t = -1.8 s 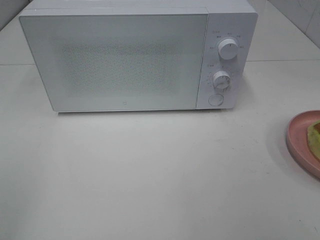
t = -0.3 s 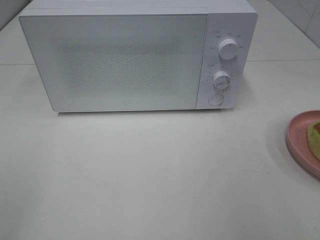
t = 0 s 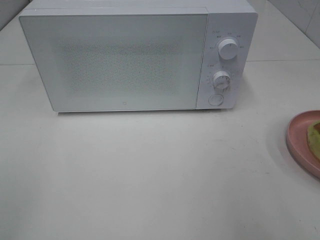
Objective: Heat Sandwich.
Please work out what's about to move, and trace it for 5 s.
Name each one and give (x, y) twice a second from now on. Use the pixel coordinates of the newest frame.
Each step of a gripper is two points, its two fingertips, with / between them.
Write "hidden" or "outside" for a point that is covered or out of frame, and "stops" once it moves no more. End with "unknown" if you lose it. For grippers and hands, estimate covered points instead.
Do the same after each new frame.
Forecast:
black robot gripper: outside outside outside (273, 64)/(275, 61) (242, 94)/(245, 91) (221, 111)/(224, 109) (218, 116)/(221, 115) (229, 112)/(231, 115) (232, 113)/(233, 117) (231, 114)/(232, 118) (221, 111)/(222, 115)

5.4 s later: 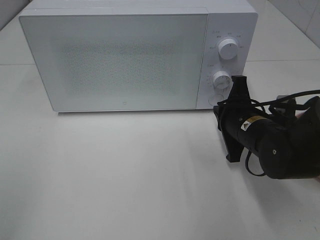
white microwave door: (119, 63) (119, 63) (119, 63) (117, 69) (113, 84) (95, 96) (78, 109) (75, 111) stops
black robot gripper: (217, 107)/(218, 110) (215, 101)/(216, 104) (214, 99)/(215, 102) (213, 99)/(214, 102) (213, 98)/(214, 101) (213, 98)/(214, 101) (213, 98)/(214, 101) (219, 104)/(220, 107) (227, 111)/(228, 114) (236, 116)/(237, 119) (248, 121)/(251, 122)

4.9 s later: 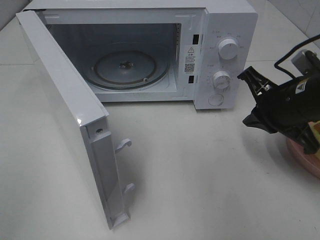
black robot gripper: (244, 121)/(245, 123) (266, 125)/(276, 120) (283, 130)/(304, 124) (290, 139)/(319, 132) (283, 150)/(319, 144) (277, 159)/(315, 152) (278, 164)/(315, 157) (295, 158)/(301, 152) (300, 157)/(305, 151) (304, 155)/(309, 149) (315, 167)/(318, 160)

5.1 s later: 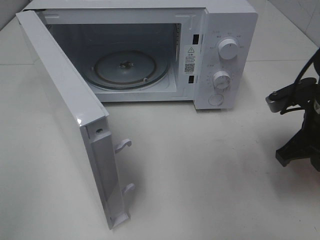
pink plate with sandwich: hidden (319, 139) (319, 144) (306, 149) (271, 140) (238, 133) (208, 128) (192, 122) (173, 115) (156, 106) (146, 98)
black robot gripper: (318, 170)/(319, 163) (319, 179)/(319, 172) (316, 184)/(319, 175) (305, 185)/(307, 175) (283, 173)/(285, 163) (262, 163)/(263, 153) (241, 156)/(242, 146) (227, 147)/(228, 137) (208, 135)/(209, 127) (186, 123)/(187, 115) (173, 114)/(174, 106)

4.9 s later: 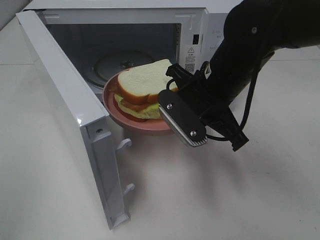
pink plate with sandwich: (147, 99) (140, 95) (134, 89) (129, 84) (126, 82) (125, 76) (125, 72) (124, 71) stops
black robot gripper: (175, 115)/(176, 107) (166, 109)/(167, 102) (158, 103)/(158, 95) (150, 97)/(151, 90) (145, 94)/(146, 87) (141, 88)/(142, 82) (137, 84)/(138, 78) (135, 82)/(136, 77) (134, 81)/(134, 76) (130, 89)/(131, 70) (143, 89)/(144, 63)

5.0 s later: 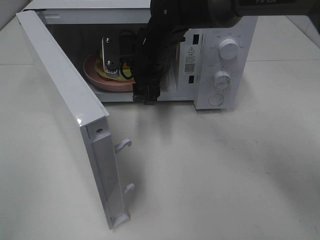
black robot gripper: (143, 89)/(144, 63) (160, 101)/(161, 71) (176, 113)/(178, 78) (186, 121)/(188, 83) outside outside outside outside outside outside outside

